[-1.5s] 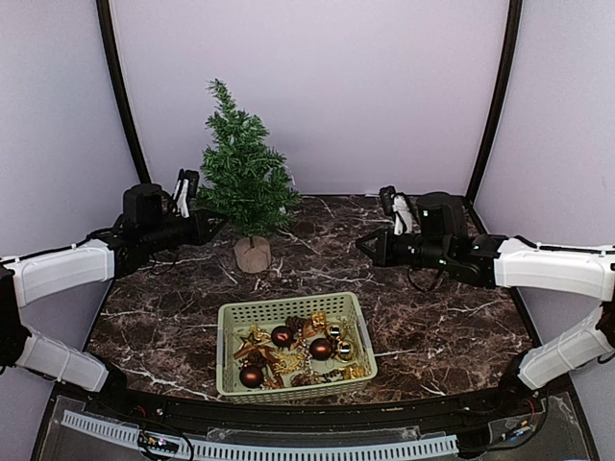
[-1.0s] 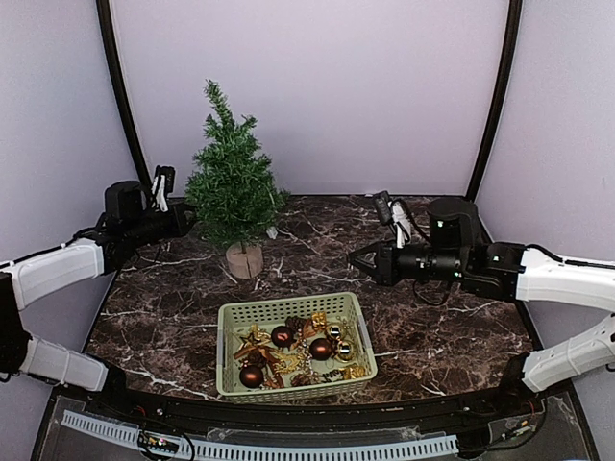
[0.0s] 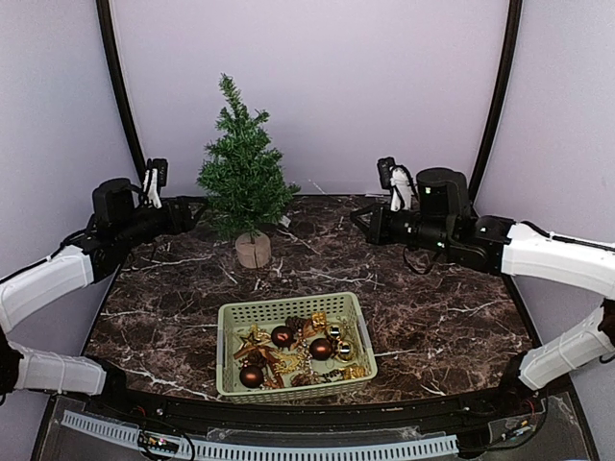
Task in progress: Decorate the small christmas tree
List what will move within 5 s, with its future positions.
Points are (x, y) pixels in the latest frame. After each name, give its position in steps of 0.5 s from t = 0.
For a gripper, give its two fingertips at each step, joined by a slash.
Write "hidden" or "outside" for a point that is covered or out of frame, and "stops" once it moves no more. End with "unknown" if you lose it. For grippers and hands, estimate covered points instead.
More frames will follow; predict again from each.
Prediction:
small green christmas tree: (246, 181) (243, 183) (239, 185) (237, 186) (237, 183) (237, 182) (236, 182) (229, 185) (220, 187) (222, 186) (225, 184)
thin wire string lights: (309, 189) (304, 197) (298, 206) (292, 210) (286, 200) (290, 181) (290, 180) (285, 186) (278, 196) (278, 192) (277, 188)
left gripper: (209, 199)/(207, 206) (209, 209)/(207, 215) (209, 219)/(208, 224) (208, 226)/(207, 230) (201, 220)/(200, 224) (193, 207)/(198, 213) (208, 225)/(209, 229) (204, 232)/(203, 236) (195, 226)/(194, 231) (202, 220)/(201, 225) (209, 213)/(208, 220)
right gripper: (350, 213)/(350, 217) (345, 222)/(345, 226) (340, 231)/(340, 235) (334, 236)/(334, 240) (330, 224)/(330, 228) (342, 200)/(342, 204) (342, 199)/(342, 203) (343, 204)/(343, 208) (342, 214)/(342, 218) stops

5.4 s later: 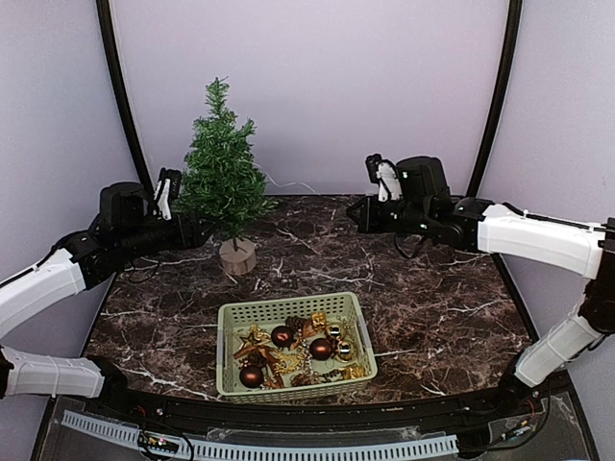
small green christmas tree: (226, 183) (226, 183) (216, 190) (215, 186) (217, 184) (217, 184) (225, 186) (240, 188) (255, 191) (251, 191) (234, 190)
thin wire string lights: (277, 186) (277, 184) (269, 199) (265, 200) (267, 191) (269, 189) (277, 188) (292, 189) (307, 189) (299, 198) (276, 213)
left gripper: (219, 220)/(218, 226) (215, 220)/(214, 225) (193, 219)/(192, 223) (186, 213)/(186, 218) (196, 219)/(198, 224) (204, 230)/(205, 235) (207, 233)/(207, 237) (215, 229)/(214, 233) (223, 225)/(222, 229) (215, 225)/(214, 229) (198, 227)/(197, 230)
right gripper: (346, 209)/(346, 213) (349, 208)/(349, 212) (336, 227)/(336, 231) (321, 230)/(321, 234) (324, 217)/(324, 220) (331, 212)/(331, 216) (343, 208)/(343, 212) (360, 204)/(360, 208) (376, 200)/(376, 204) (369, 212)/(369, 216) (347, 235)/(347, 238)

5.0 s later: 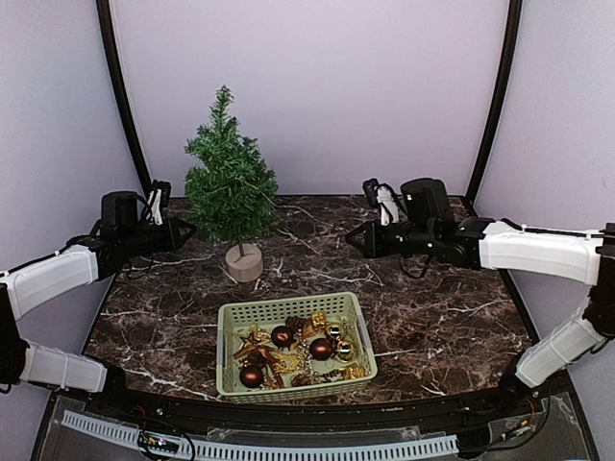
thin wire string lights: (275, 214) (273, 217) (271, 216) (271, 217) (269, 222) (266, 227) (268, 222) (269, 218) stops
left gripper: (197, 227)/(196, 230) (196, 225)/(195, 229) (192, 215)/(195, 219) (221, 239)/(225, 245) (211, 241)/(211, 245) (200, 225)/(199, 228) (202, 227)/(201, 230) (203, 233)/(203, 236) (204, 230)/(203, 234) (201, 215)/(201, 219) (199, 210)/(203, 215)
right gripper: (345, 236)/(345, 240) (332, 242)/(332, 246) (320, 240)/(320, 244) (318, 243)/(318, 247) (316, 245)/(316, 248) (302, 250)/(302, 254) (302, 238)/(302, 241) (304, 228)/(304, 232) (301, 224)/(301, 228) (292, 228)/(292, 232) (289, 224)/(289, 228)

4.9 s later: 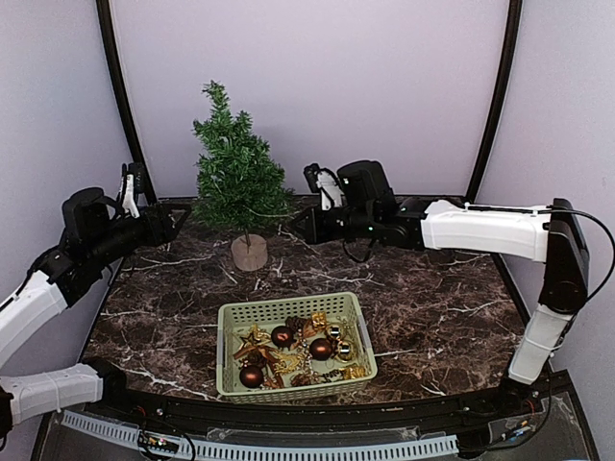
thin wire string lights: (267, 216) (268, 218) (269, 216) (269, 215) (270, 215) (278, 214) (280, 213) (280, 212) (332, 214) (334, 213) (315, 227)
left gripper: (188, 206)/(192, 210) (250, 225)/(257, 231) (262, 212)/(268, 220) (266, 210)/(272, 218) (262, 210)/(267, 215) (261, 210)/(264, 213) (258, 207)/(261, 210) stops
right gripper: (289, 223)/(289, 227) (290, 227)/(290, 231) (290, 225)/(290, 229) (290, 224)/(290, 229) (292, 226)/(293, 232) (320, 245)/(319, 250) (327, 260)/(326, 264) (332, 257)/(331, 261) (434, 219)/(433, 223) (444, 220)/(443, 224) (408, 260)/(407, 265)

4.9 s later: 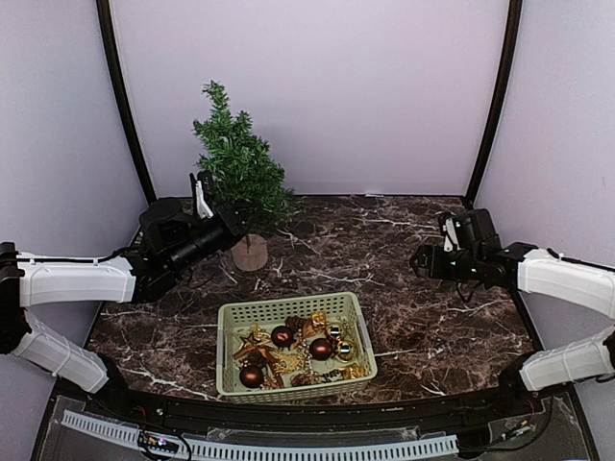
thin wire string lights: (317, 224) (308, 238) (291, 221) (277, 218) (276, 223) (280, 223) (282, 221) (283, 210) (283, 196) (283, 185) (281, 174)
left gripper: (258, 206)/(260, 209) (258, 206)/(260, 210) (257, 208)/(260, 212) (257, 208)/(260, 212) (258, 207)/(260, 211) (257, 205)/(260, 210) (256, 204)/(260, 209) (241, 197)/(246, 205) (224, 217)/(228, 222) (215, 223)/(217, 227) (214, 221)/(214, 225)
right gripper: (411, 258)/(410, 263) (395, 266)/(395, 271) (336, 215)/(336, 220) (290, 209)/(291, 214) (289, 250)/(290, 254) (308, 271)/(307, 274) (320, 267)/(321, 270) (330, 236)/(330, 240) (336, 215)/(336, 219) (337, 200)/(337, 204) (332, 187)/(332, 191)

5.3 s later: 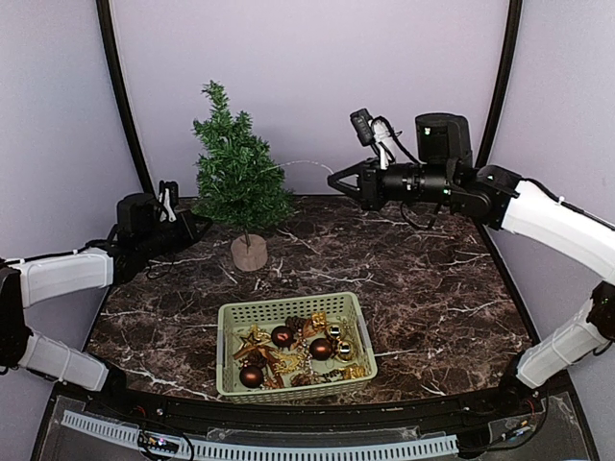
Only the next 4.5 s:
thin wire string lights: (279, 167) (273, 151) (271, 141) (269, 139) (270, 142) (273, 144) (269, 157) (260, 159) (260, 155) (262, 153)
left gripper: (212, 220)/(212, 224) (207, 213)/(206, 216) (202, 197)/(203, 202) (211, 201)/(215, 207) (239, 220)/(242, 225) (238, 219)/(238, 223) (221, 229)/(221, 233) (208, 235)/(207, 238) (197, 216)/(198, 220) (194, 197)/(197, 203)
right gripper: (328, 178)/(328, 181) (317, 146)/(317, 150) (305, 138)/(305, 142) (303, 136)/(303, 140) (306, 141)/(306, 145) (312, 143)/(312, 146) (306, 159)/(306, 162) (290, 160)/(290, 164) stops

